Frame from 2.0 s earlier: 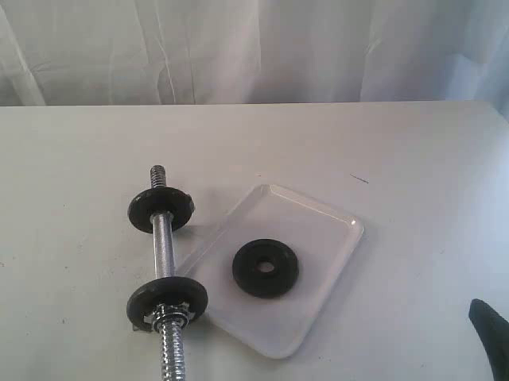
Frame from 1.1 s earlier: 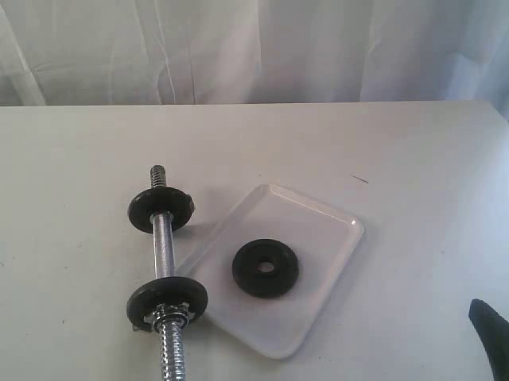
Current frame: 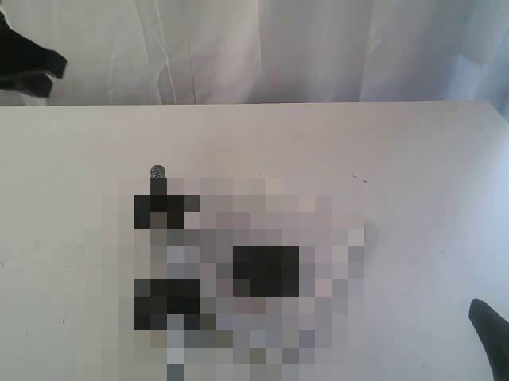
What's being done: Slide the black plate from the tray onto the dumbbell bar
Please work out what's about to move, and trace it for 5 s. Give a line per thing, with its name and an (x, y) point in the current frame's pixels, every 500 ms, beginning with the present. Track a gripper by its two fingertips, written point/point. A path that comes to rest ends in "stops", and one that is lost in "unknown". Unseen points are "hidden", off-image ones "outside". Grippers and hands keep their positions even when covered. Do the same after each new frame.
chrome dumbbell bar with plates: (165, 260) (165, 260) (165, 260) (165, 260) (165, 260) (165, 260) (164, 261) (163, 263) (153, 256) (143, 250) (133, 259)
robot's left gripper: (49, 94)/(52, 94) (82, 210)/(86, 209) (97, 228)/(152, 194) (108, 244)/(162, 214) (131, 252)/(181, 223) (151, 261)/(200, 237) (155, 263)/(201, 237) (176, 258)/(197, 248) (169, 239)/(189, 239) (165, 227)/(185, 230) (153, 245)/(173, 250)
robot's right gripper: (476, 315)/outside (476, 315)/outside (476, 315)/outside (476, 315)/outside (476, 315)/outside (476, 315)/outside (476, 314)/outside (476, 314)/outside (476, 314)/outside (477, 309)/outside outside

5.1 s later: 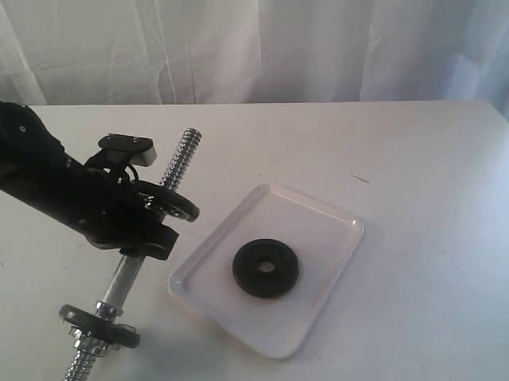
chrome dumbbell bar with plates: (131, 261) (130, 257) (129, 253) (129, 250) (129, 250) (128, 251) (127, 251) (125, 251) stops
robot's left gripper: (152, 245)/(173, 249) (151, 228)/(171, 234) (151, 228)/(171, 234) (151, 228)/(171, 234) (151, 228)/(171, 234) (151, 227)/(171, 234) (150, 230)/(169, 237) (147, 231)/(166, 239) (146, 230)/(165, 238) stops
robot's right gripper: outside outside outside outside outside (437, 95)/(440, 94) (282, 185)/(335, 169) (230, 252)/(276, 212) (236, 286)/(276, 239) (237, 307)/(274, 253) (240, 305)/(276, 256)

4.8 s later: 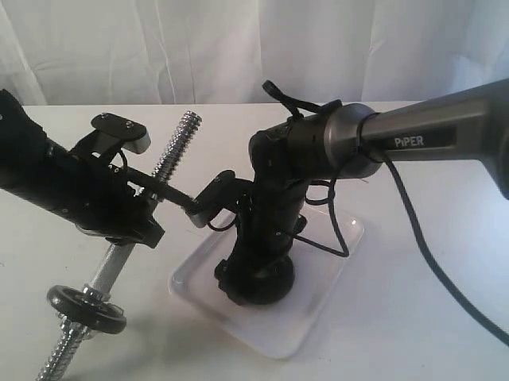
black weight plate: (261, 275) (275, 278) (290, 252) (284, 184) (272, 140) (260, 121) (246, 121) (232, 128) (232, 136) (224, 148) (213, 160)
chrome dumbbell bar with plates: (122, 248) (120, 251) (118, 253) (113, 259) (110, 261) (112, 260) (124, 256) stops
robot's left gripper: (145, 227)/(164, 235) (145, 226)/(164, 235) (140, 230)/(159, 240) (140, 232)/(158, 243) (137, 241)/(152, 256) (139, 240)/(153, 257) (155, 239)/(166, 257) (158, 238)/(168, 256) stops
robot's right gripper: (237, 304)/(274, 255) (241, 305)/(280, 258) (261, 273)/(306, 234) (263, 198)/(312, 185) (252, 130)/(297, 139) (227, 94)/(271, 122) (210, 98)/(257, 127) (193, 105)/(243, 135) (197, 116)/(247, 142) (175, 139)/(228, 162) (175, 139)/(228, 162)

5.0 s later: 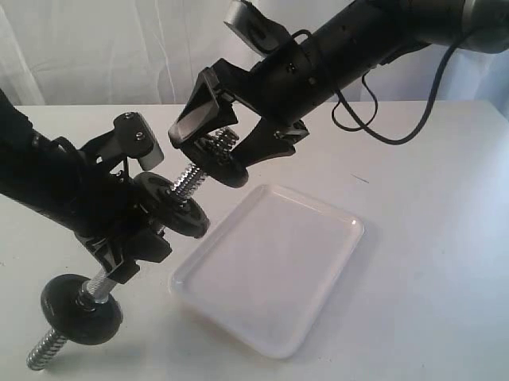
black weight plate: (213, 160) (197, 180) (181, 201) (179, 188) (179, 185) (170, 173) (143, 164) (152, 149) (181, 161) (201, 174) (208, 174)
chrome dumbbell bar with plates: (126, 255) (124, 257) (122, 259) (125, 250) (127, 249) (125, 240) (108, 236) (117, 218) (136, 209) (147, 212) (153, 212)
robot's left gripper: (158, 235)/(168, 254) (158, 235)/(168, 254) (156, 238)/(166, 257) (154, 216)/(169, 231) (156, 223)/(174, 234) (154, 210)/(173, 219) (121, 206)/(142, 208) (136, 188)/(155, 192) (166, 189)/(182, 194) (182, 196)/(198, 202) (183, 196)/(198, 202)
robot's right gripper: (175, 139)/(228, 162) (175, 139)/(228, 161) (164, 116)/(222, 144) (203, 58)/(261, 75) (288, 96)/(353, 82) (356, 92)/(360, 91) (379, 47)/(379, 47) (423, 131)/(423, 131) (473, 153)/(473, 152) (482, 175)/(482, 175) (482, 176)/(482, 176)

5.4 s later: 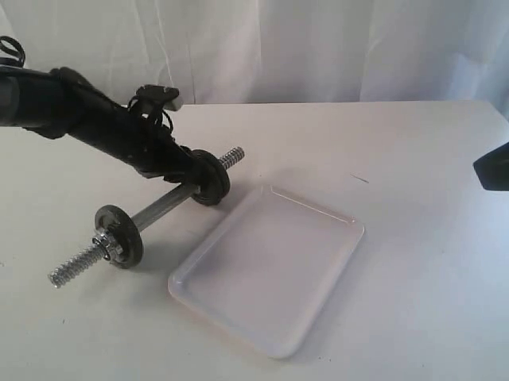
robot's left gripper: (186, 176)/(208, 181) (189, 171)/(212, 175) (188, 152)/(212, 156) (177, 111)/(179, 112) (117, 101)/(119, 102) (74, 69)/(77, 70) outside outside outside stops
robot's right gripper: (484, 176)/(484, 176) (484, 176)/(484, 176) (485, 175)/(485, 175) (460, 147)/(460, 147) (454, 197)/(454, 197) (454, 198)/(454, 198) (454, 198)/(455, 198) (455, 199)/(455, 199) (455, 200)/(455, 200) (455, 200)/(455, 200) (466, 181)/(466, 181)

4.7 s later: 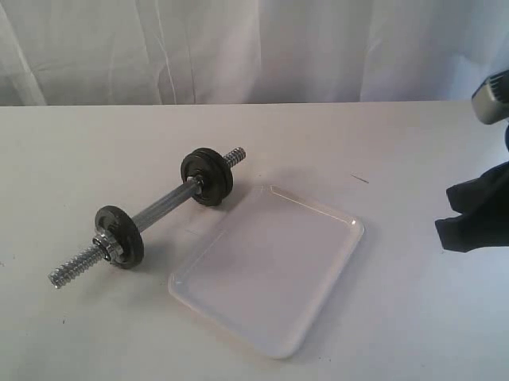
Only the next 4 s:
robot's right gripper: (455, 201)/(455, 201) (481, 208)/(481, 208) outside outside stops

